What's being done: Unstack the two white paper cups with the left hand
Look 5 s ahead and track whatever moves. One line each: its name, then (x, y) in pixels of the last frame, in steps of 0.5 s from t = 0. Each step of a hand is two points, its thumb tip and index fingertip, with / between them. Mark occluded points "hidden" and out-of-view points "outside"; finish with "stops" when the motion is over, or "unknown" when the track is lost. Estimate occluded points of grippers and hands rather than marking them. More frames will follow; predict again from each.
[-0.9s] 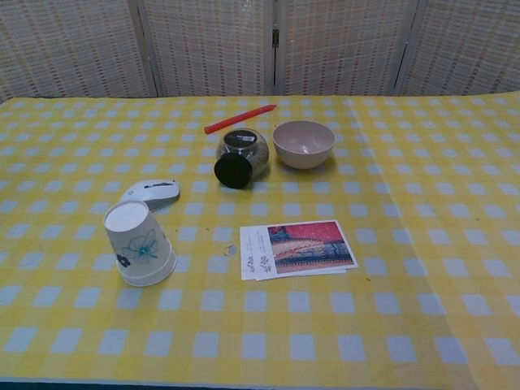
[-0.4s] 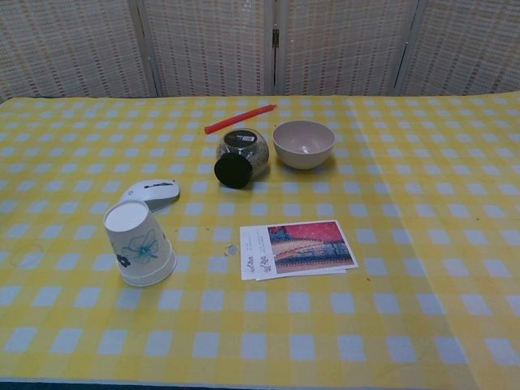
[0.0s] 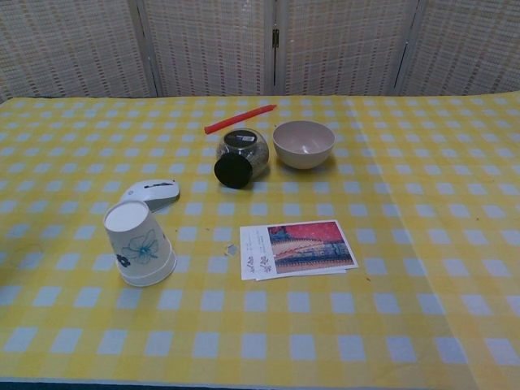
white paper cup with blue flowers: (138, 241) (138, 241) (138, 241) (138, 241) (138, 241) (138, 239) (136, 231) (118, 189) (81, 179) (66, 221) (82, 242)
left robot hand: outside (34, 242)/(115, 167) (94, 247)/(166, 189) (103, 244)/(161, 202) (106, 240)/(156, 206) (108, 237)/(152, 207) (107, 227)/(149, 199) (84, 185)/(128, 154) (45, 175)/(90, 144) (36, 218)/(79, 189) (55, 240)/(96, 213)

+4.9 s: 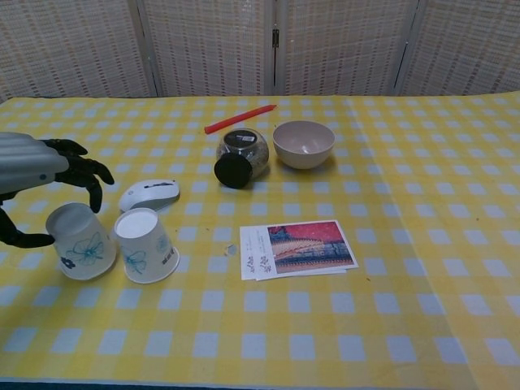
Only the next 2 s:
white paper cup with blue flowers: (81, 241) (86, 244) (89, 245) stops
left robot hand: (54, 240)/(95, 212) (60, 242)/(101, 214) (62, 239)/(112, 205) (59, 222)/(112, 178) (38, 159)/(81, 100)

